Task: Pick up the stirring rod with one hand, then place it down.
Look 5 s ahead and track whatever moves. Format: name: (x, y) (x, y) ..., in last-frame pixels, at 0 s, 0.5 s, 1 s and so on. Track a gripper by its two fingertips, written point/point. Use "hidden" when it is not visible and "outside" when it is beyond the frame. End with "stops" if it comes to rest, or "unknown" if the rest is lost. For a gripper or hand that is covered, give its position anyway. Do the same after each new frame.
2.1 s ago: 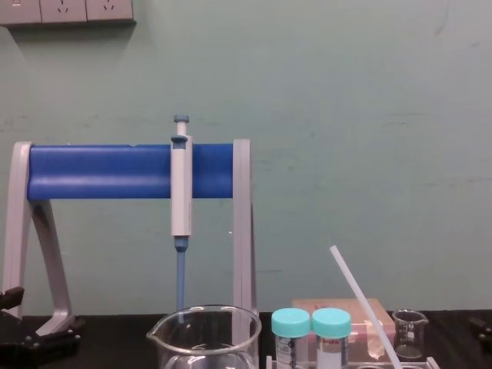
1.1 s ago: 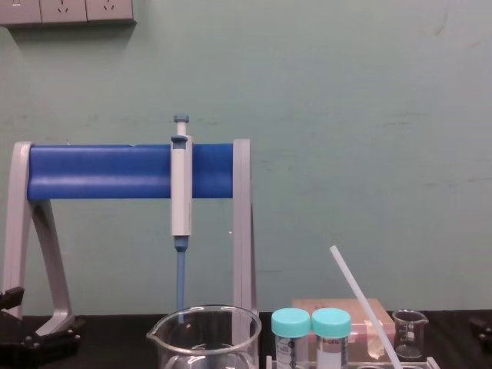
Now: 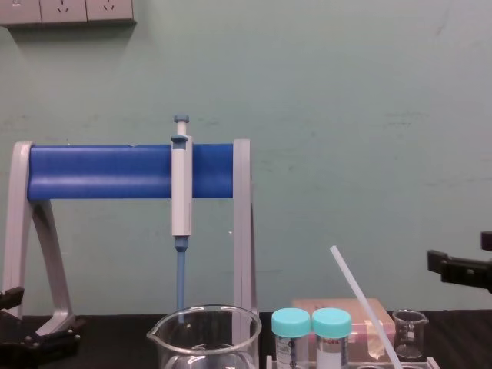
white plastic stirring rod: (384, 342) (384, 342) (384, 342) (384, 342) (384, 342) (384, 342) (387, 341) (395, 340) (398, 336) (396, 327) (389, 304)
right black gripper: (431, 261)/(484, 241) (387, 259)/(434, 235) (355, 271)/(398, 245) (338, 279)/(379, 252) (330, 285)/(371, 258) (326, 284)/(367, 257) (333, 278)/(359, 260) (343, 273)/(353, 265) (347, 268)/(352, 264) (347, 257)/(353, 254) (347, 229)/(353, 226)

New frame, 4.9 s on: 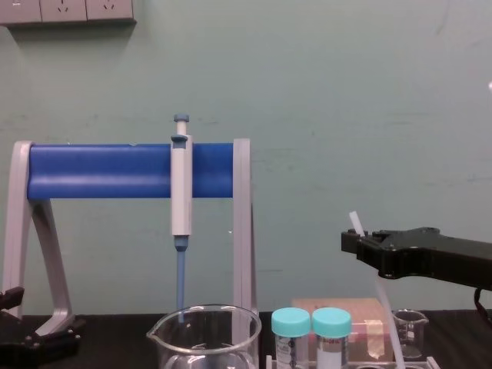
white plastic stirring rod: (389, 316) (391, 257) (407, 220) (423, 184) (428, 171) (426, 175) (425, 175) (424, 176) (423, 179) (421, 185) (417, 195)
right black gripper: (345, 241)/(351, 238) (352, 178)/(358, 175) (371, 141)/(378, 138) (390, 104)/(397, 101) (395, 91)/(403, 88) (392, 94)/(400, 91) (391, 95)/(399, 91) (390, 96)/(398, 92) (389, 98)/(397, 95) (386, 106)/(394, 102) (382, 116)/(390, 112)

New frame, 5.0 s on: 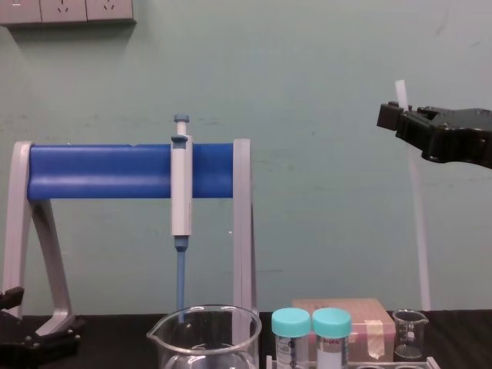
white plastic stirring rod: (417, 195) (411, 215) (407, 243) (405, 265) (401, 277) (401, 294) (400, 309) (399, 322) (399, 331) (394, 338) (392, 341)
right black gripper: (382, 116)/(390, 112) (375, 135)/(383, 131) (372, 163)/(380, 160) (373, 184)/(380, 180) (371, 196)/(379, 193) (369, 214)/(376, 211) (367, 230)/(374, 226) (365, 244)/(372, 241) (364, 253)/(371, 250) (352, 254)/(376, 245) (343, 258)/(384, 242)

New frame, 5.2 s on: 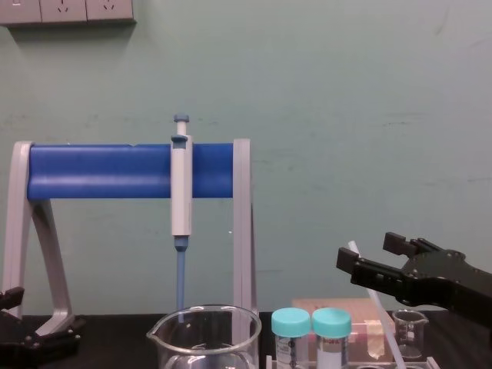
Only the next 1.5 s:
right black gripper: (341, 259)/(387, 242) (426, 231)/(485, 218) (440, 274)/(490, 260) (440, 274)/(490, 260)

